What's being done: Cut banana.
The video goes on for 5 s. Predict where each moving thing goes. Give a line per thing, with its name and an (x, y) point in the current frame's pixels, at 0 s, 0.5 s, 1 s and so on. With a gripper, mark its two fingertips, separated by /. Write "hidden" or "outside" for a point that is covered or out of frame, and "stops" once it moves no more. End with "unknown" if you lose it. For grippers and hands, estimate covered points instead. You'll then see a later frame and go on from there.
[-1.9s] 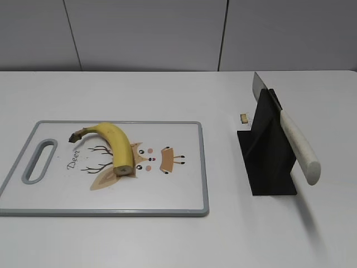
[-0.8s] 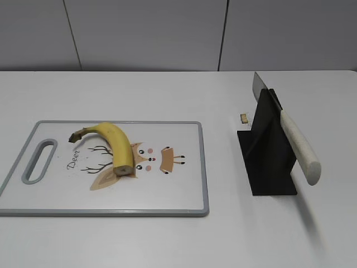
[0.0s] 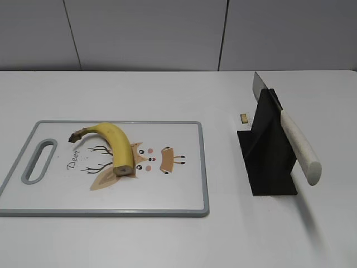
white-handled knife: (287, 128) (287, 128) (287, 128) (287, 128) (293, 118) (305, 96) (287, 46) (228, 50) (167, 75) (137, 87) (133, 89)
robot's left gripper: outside outside outside outside outside outside outside outside outside/(4, 99) (53, 73)/(55, 107) (64, 101)/(64, 103)
robot's right gripper: outside (309, 139)/(349, 136) (284, 158)/(319, 157) (293, 173)/(310, 174) (286, 167)/(299, 170) (306, 134)/(319, 136) (314, 79)/(325, 77) (288, 76)/(290, 68) (234, 98)/(232, 90) (199, 99)/(197, 92) (197, 97)/(196, 89)

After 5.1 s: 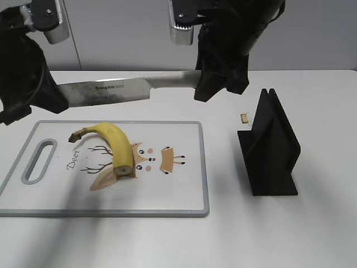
white-handled knife: (134, 89) (135, 126) (141, 142) (141, 147) (141, 152) (142, 156) (143, 154) (141, 138) (143, 121) (148, 112) (152, 82)
robot's left gripper: (65, 105)/(65, 106) (71, 144)/(71, 144) (88, 158)/(88, 158) (89, 156)/(89, 157) (91, 162)/(91, 162) (94, 172)/(94, 172) (94, 173)/(94, 173) (89, 153)/(89, 153) (81, 130)/(81, 130) (79, 104)/(86, 138) (38, 53)/(61, 89)
robot's right gripper: (197, 99)/(196, 91) (196, 133)/(195, 126) (200, 147)/(199, 140) (198, 145)/(197, 138) (198, 150)/(198, 142) (198, 164)/(197, 157) (198, 164)/(197, 157) (198, 143)/(197, 135) (199, 124)/(198, 116) (199, 125)/(198, 118) (202, 103)/(202, 95)

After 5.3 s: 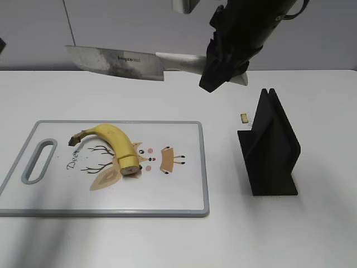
white-handled knife: (155, 65) (208, 41) (267, 39) (308, 69) (314, 88) (308, 98) (302, 107) (298, 118) (296, 133) (295, 143) (295, 143)
robot's left gripper: outside/(4, 52) outside outside stops
robot's right gripper: (204, 87)/(208, 81) (223, 54)/(233, 53) (285, 67)/(298, 67) (319, 107)/(334, 108) (326, 122)/(340, 123) (315, 129)/(329, 130) (308, 137)/(321, 137) (301, 153)/(314, 154) (296, 156)/(319, 156) (281, 149)/(326, 148) (322, 134)/outside

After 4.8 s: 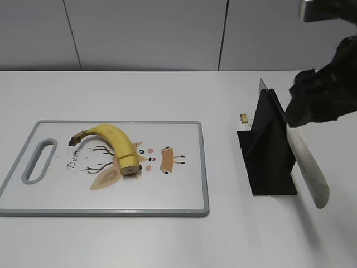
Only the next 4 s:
robot's right gripper: (292, 121)/(337, 113) outside outside outside outside stops

